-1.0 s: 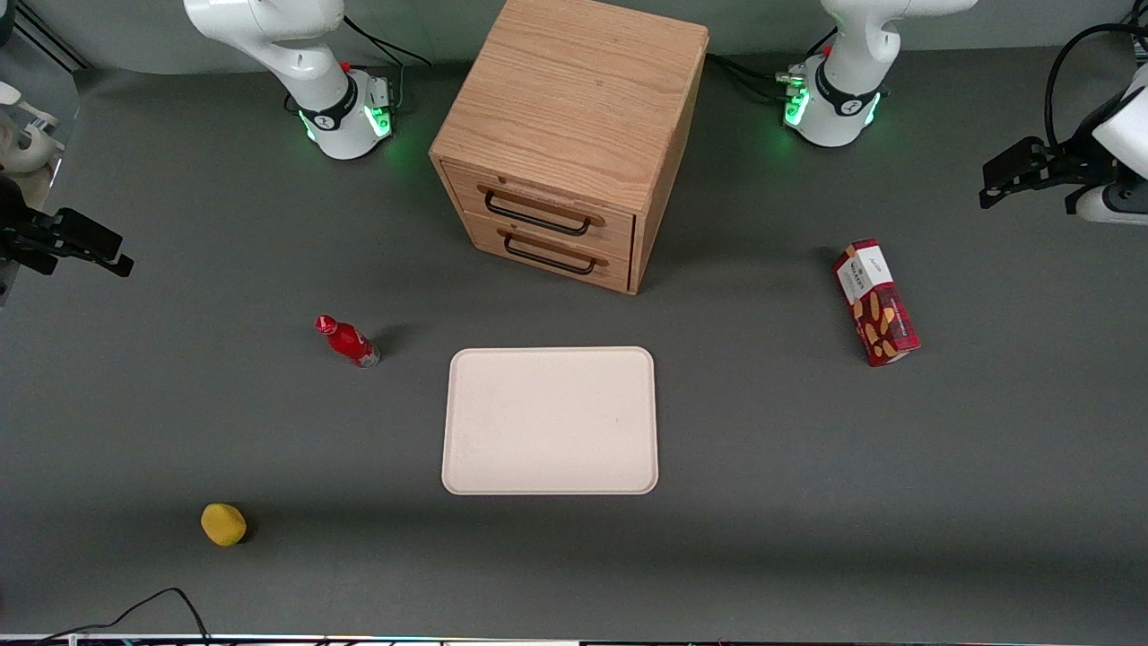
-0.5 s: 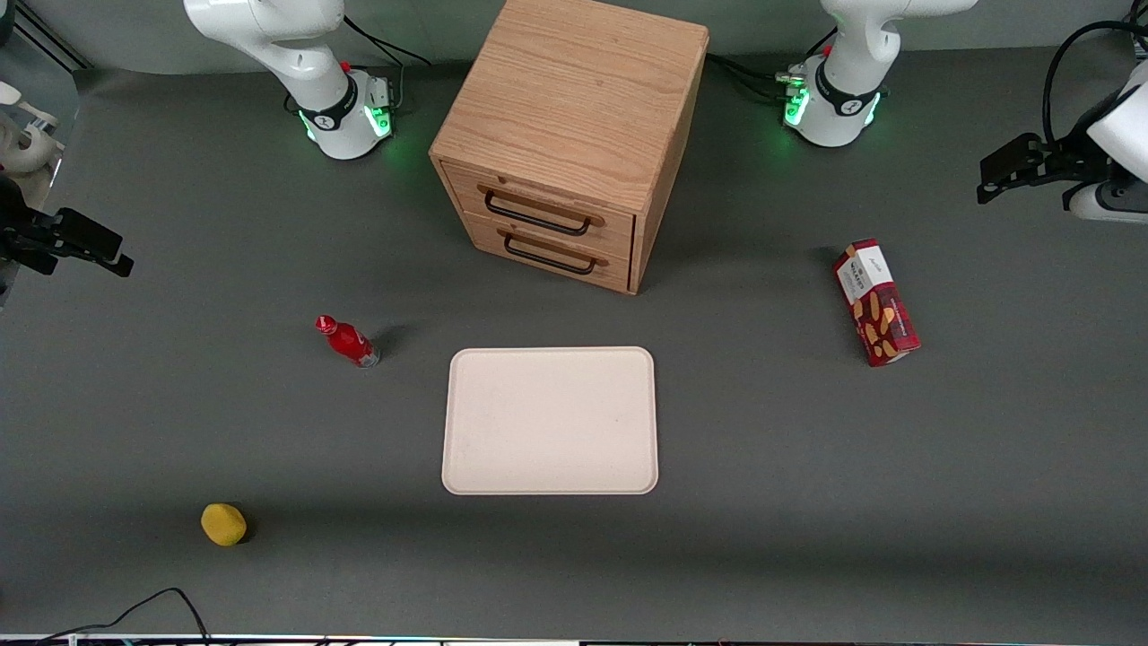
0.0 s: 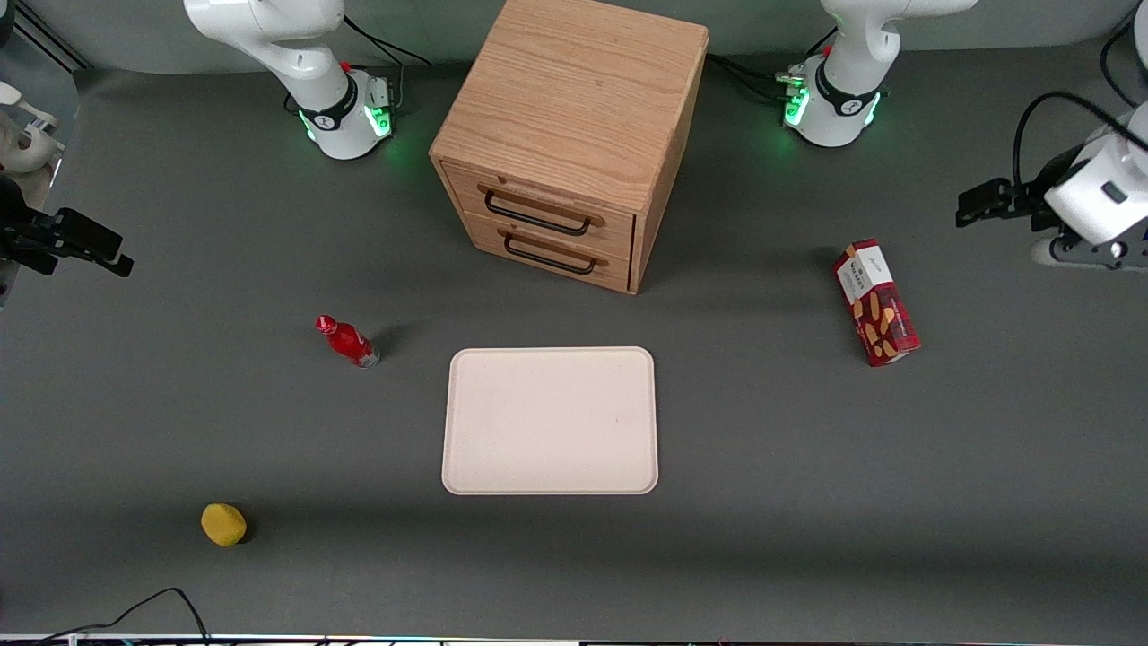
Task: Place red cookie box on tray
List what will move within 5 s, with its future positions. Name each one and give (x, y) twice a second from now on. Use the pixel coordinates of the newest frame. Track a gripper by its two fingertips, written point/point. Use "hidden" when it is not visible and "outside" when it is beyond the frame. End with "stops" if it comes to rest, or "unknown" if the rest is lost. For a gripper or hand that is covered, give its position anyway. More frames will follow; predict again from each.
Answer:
red cookie box: (877, 303) (877, 303) (877, 303) (877, 303) (877, 303) (876, 301) (855, 286) (772, 295) (664, 355) (620, 353) (576, 352)
gripper: (959, 222)/(1029, 226) (916, 267)/(974, 265) (887, 289)/(938, 286) (871, 311)/(916, 307) (876, 317)/(898, 314) (876, 309)/(892, 307) (862, 249)/(881, 246) (742, 259)/(761, 252) (640, 352)/(656, 346) (592, 343)/(606, 336) (558, 325)/(569, 321)

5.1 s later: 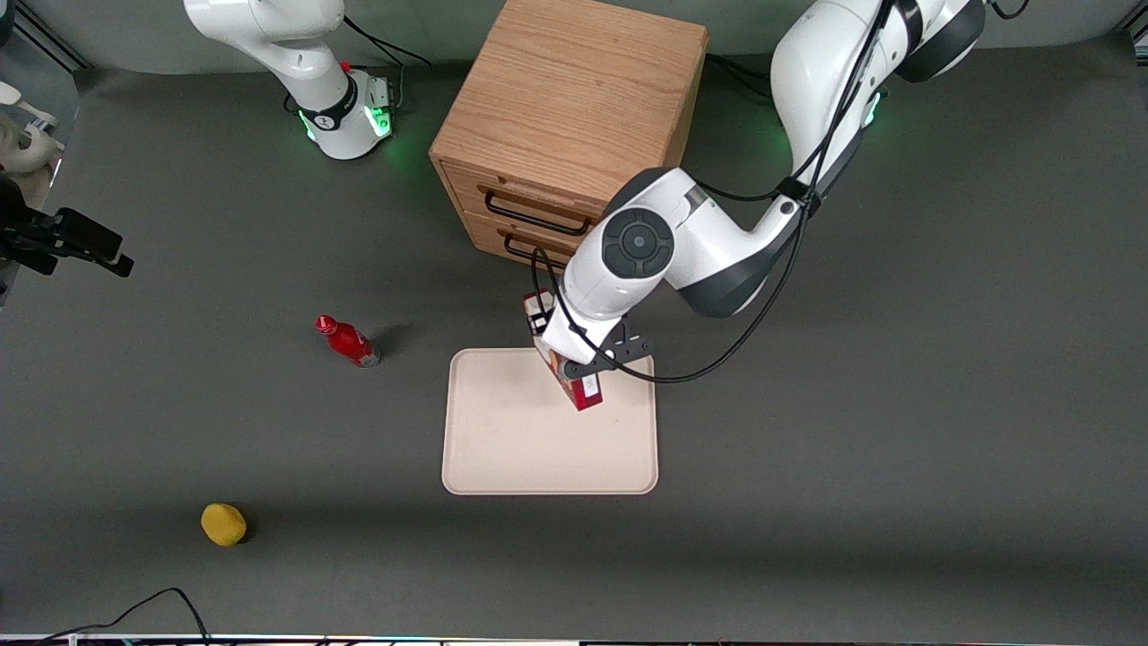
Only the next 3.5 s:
red cookie box: (563, 352) (570, 364) (578, 376) (584, 384) stops
gripper: (554, 330)/(565, 327) (558, 342)/(569, 339) (575, 364)/(585, 361) (584, 382)/(596, 378) (581, 390)/(605, 382) (578, 389)/(624, 373) (652, 339)/(710, 331) (785, 260)/(854, 269)

